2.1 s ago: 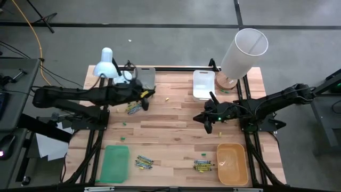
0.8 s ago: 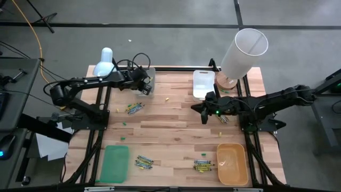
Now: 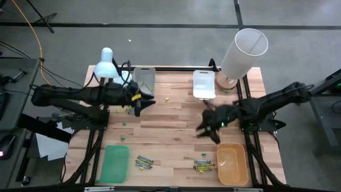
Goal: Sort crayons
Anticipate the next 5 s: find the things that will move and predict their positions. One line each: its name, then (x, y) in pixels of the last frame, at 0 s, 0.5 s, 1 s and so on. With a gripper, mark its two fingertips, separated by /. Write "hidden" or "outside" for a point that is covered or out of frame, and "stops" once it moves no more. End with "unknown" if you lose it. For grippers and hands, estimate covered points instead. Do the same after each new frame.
yellow crayon: (202, 166) hidden hidden hidden hidden hidden hidden hidden hidden (172, 116) (171, 113)
robot's left gripper: (154, 97)/(155, 101) (154, 99)/(155, 104) (153, 97)/(155, 103) (153, 96)/(155, 101) (153, 94)/(154, 100) (152, 93)/(154, 99) (152, 91)/(154, 97) (152, 91)/(154, 97) (154, 104)/(154, 110) (159, 111)/(158, 116) (171, 110)/(171, 116)
robot's right gripper: (197, 138)/(196, 133) (198, 169)/(197, 162) (195, 168)/(195, 164) (194, 165)/(194, 163) (195, 167)/(195, 165) (195, 166)/(195, 164) (196, 166)/(196, 166) (193, 154)/(193, 154) (179, 129)/(179, 129) (170, 112)/(170, 112) (169, 108)/(169, 108)

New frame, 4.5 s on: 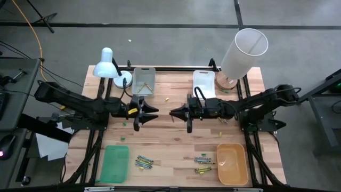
yellow crayon: (172, 116) (171, 113) (169, 110) (162, 106) hidden hidden hidden hidden (153, 86) stops
robot's left gripper: (159, 111)/(158, 116) (171, 110)/(171, 116) (173, 111)/(173, 114) (168, 109)/(168, 109) (141, 90)/(141, 90) (143, 85)/(143, 85) (144, 84)/(146, 85) (151, 78)/(155, 80) (154, 98)/(154, 103) (155, 101)/(155, 108) (154, 101)/(155, 108)
robot's right gripper: (170, 112)/(170, 112) (169, 108)/(169, 108) (169, 107)/(169, 107) (173, 105)/(173, 101) (186, 99)/(189, 93) (184, 100)/(187, 95) (184, 100)/(187, 95) (184, 100)/(187, 95) (184, 104)/(186, 99) (185, 112)/(186, 106) (212, 118)/(217, 116)

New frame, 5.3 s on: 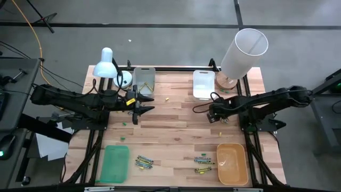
robot's left gripper: (154, 100)/(155, 107) (154, 100)/(155, 106) (154, 99)/(155, 106) (152, 98)/(153, 104) (151, 97)/(151, 103) (157, 105)/(157, 111) (145, 113)/(146, 118) (117, 113)/(123, 115) (120, 117)/(126, 117) (120, 118)/(125, 118) (123, 118)/(123, 118)
robot's right gripper: (214, 117)/(220, 115) (215, 119)/(219, 117) (214, 121)/(218, 119) (211, 125)/(211, 125) (173, 114)/(173, 114) (171, 112)/(171, 112) (173, 115)/(173, 115) stops

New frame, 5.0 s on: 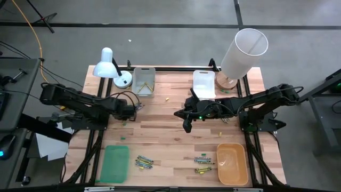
yellow crayon: hidden (140, 108) (156, 102) hidden hidden (141, 89) stops
robot's left gripper: (123, 118)/(123, 118) (142, 103)/(142, 103) (156, 97)/(156, 97) (147, 81)/(147, 81) (144, 86)/(144, 86) (144, 83)/(148, 84) (156, 102)/(158, 106) (154, 114)/(155, 120) (154, 109)/(155, 115) (153, 104)/(155, 109) (154, 104)/(155, 110)
robot's right gripper: (175, 114)/(175, 114) (172, 117)/(172, 117) (167, 116)/(168, 113) (171, 116)/(172, 112) (172, 117)/(173, 112) (172, 116)/(173, 112) (173, 118)/(174, 113) (173, 124)/(173, 119) (176, 123)/(177, 118) (209, 117)/(213, 114) (229, 120)/(233, 118)

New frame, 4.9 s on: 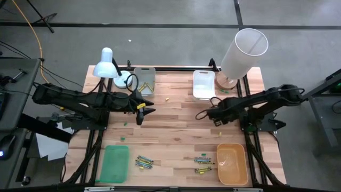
yellow crayon: hidden hidden hidden hidden hidden hidden hidden (182, 103) (178, 103) (174, 103) (170, 103)
robot's left gripper: (154, 104)/(155, 110) (154, 104)/(156, 109) (154, 104)/(156, 109) (154, 104)/(156, 109) (154, 103)/(156, 108) (154, 102)/(156, 106) (150, 94)/(151, 98) (153, 94)/(155, 99) (170, 101)/(170, 107) (171, 102)/(171, 107) (171, 102)/(171, 103)
robot's right gripper: (228, 120)/(232, 119) (228, 117)/(231, 114) (228, 119)/(232, 117) (228, 120)/(231, 117) (226, 118)/(229, 115) (226, 117)/(226, 117) (222, 113)/(222, 113) (181, 106)/(181, 106) (172, 108)/(172, 108) stops

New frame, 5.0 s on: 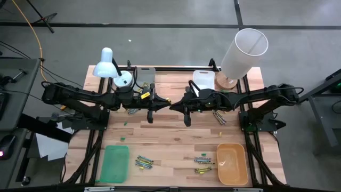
yellow crayon: (170, 103) (166, 98) (148, 85) hidden (147, 90) stops
robot's left gripper: (171, 102)/(171, 103) (168, 97)/(168, 97) (144, 84)/(144, 84) (143, 84)/(143, 84) (142, 84)/(146, 86) (149, 89)/(150, 93) (147, 92)/(148, 97) (148, 98)/(149, 103) (125, 110)/(128, 113) (125, 107)/(128, 109) (124, 107)/(127, 109)
robot's right gripper: (170, 107)/(170, 107) (170, 110)/(171, 106) (174, 105)/(175, 100) (174, 102)/(175, 97) stops

